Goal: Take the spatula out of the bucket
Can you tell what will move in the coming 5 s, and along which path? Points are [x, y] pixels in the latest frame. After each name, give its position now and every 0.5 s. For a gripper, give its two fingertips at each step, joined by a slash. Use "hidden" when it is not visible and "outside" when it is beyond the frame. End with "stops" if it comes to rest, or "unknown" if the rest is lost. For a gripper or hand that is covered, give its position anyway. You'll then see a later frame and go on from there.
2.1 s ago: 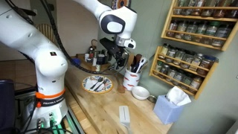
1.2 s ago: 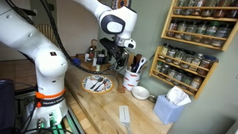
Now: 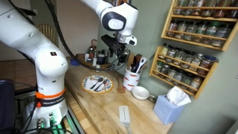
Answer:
gripper: [119, 66]/[111, 58] [128, 63]/[120, 55] [136, 69]/[128, 60] [140, 73]/[133, 63] [142, 71]/[135, 61] [147, 72]/[141, 61] [149, 76]/[143, 66] [148, 76]/[144, 67] [145, 74]/[143, 69] [145, 72]/[144, 68] [144, 69]/[144, 69]

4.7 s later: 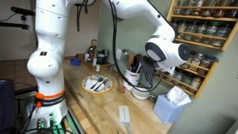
dark spatula with brown handle: [133, 69] [136, 67] [139, 66] [142, 64] [144, 58] [146, 50] [136, 46] [123, 47] [118, 58] [115, 67] [114, 74]
white slotted spoon: [140, 67] [139, 67] [138, 66] [137, 66] [134, 65] [132, 65] [132, 65] [132, 65] hidden hidden hidden
gripper: [145, 71]/[144, 68] [144, 69]/[144, 69] [145, 67]/[144, 67] [146, 64]/[146, 63] [148, 55]/[148, 55] [148, 49]/[147, 48] [139, 44]/[139, 44] [127, 41]/[127, 41] [118, 52]/[118, 52] [118, 63]/[118, 62] [118, 64]/[118, 64]

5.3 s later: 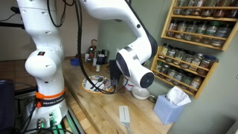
dark spatula with brown handle: [113, 79] [113, 83] hidden hidden hidden hidden hidden [117, 89] stops
gripper: [117, 63]/[117, 63] [116, 65]/[116, 65] [117, 74]/[117, 73] [118, 79]/[118, 79] [118, 80]/[118, 80] [118, 83]/[119, 78] [118, 88]/[120, 78] [118, 91]/[119, 80] [116, 86]/[116, 74] [116, 78]/[113, 67] [117, 74]/[113, 66]

